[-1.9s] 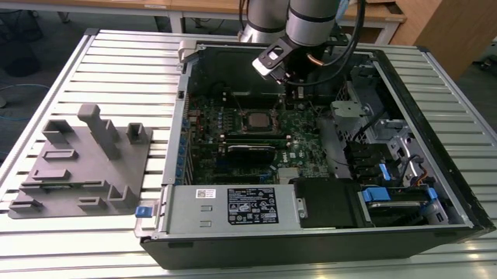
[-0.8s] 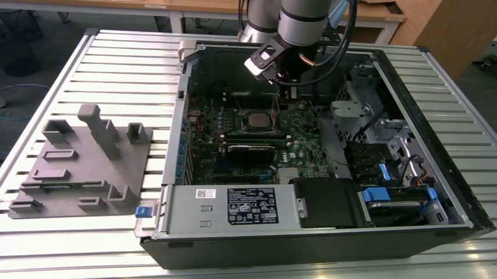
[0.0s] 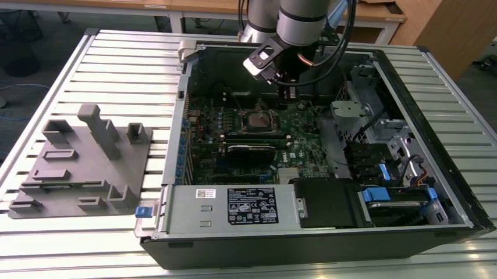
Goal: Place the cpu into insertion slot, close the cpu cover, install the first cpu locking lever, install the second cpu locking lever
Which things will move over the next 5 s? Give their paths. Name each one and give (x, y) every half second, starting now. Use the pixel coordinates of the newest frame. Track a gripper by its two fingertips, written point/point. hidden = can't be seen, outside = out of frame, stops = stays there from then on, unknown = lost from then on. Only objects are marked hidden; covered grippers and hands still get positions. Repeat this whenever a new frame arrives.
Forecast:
gripper: (281, 114)/(281, 114) (280, 114)/(280, 114) (280, 115)/(280, 114) (278, 115)/(278, 114) (278, 115)/(278, 115) (277, 115)/(276, 115) (276, 115)/(276, 115) (274, 115)/(274, 115) (271, 116)/(271, 115) stops

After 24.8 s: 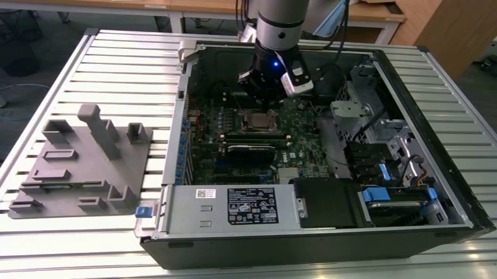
gripper: (264, 115)/(264, 115) (262, 116)/(262, 116) (260, 118)/(260, 118) (256, 119)/(256, 119) (253, 120)/(252, 120) (250, 122)/(250, 122) stops

